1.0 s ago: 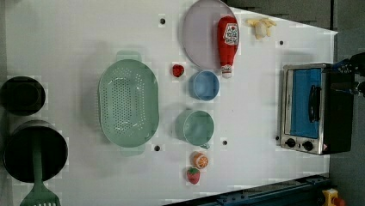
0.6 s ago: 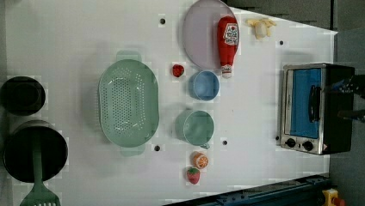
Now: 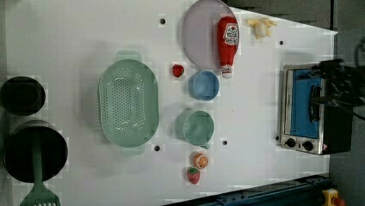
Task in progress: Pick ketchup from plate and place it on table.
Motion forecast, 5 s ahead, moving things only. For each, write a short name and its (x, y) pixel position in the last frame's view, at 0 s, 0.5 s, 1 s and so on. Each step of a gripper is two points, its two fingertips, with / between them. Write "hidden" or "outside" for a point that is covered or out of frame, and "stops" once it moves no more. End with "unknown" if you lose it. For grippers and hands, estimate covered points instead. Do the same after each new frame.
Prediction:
red plush ketchup bottle: (228, 44) (228, 44) (228, 44) (228, 44) (228, 44) (228, 43) (231, 41) (249, 49) (272, 66) (294, 88) (264, 100)
black robot gripper: (296, 77)/(311, 101) (266, 72)/(283, 90) (248, 60)/(267, 72) (231, 54)/(249, 61) (222, 45)/(240, 49) (218, 42)/(235, 45) (220, 39)/(231, 41) (238, 48)/(248, 49) (259, 64)/(269, 65) (280, 84)/(289, 86) (254, 97)/(264, 98)

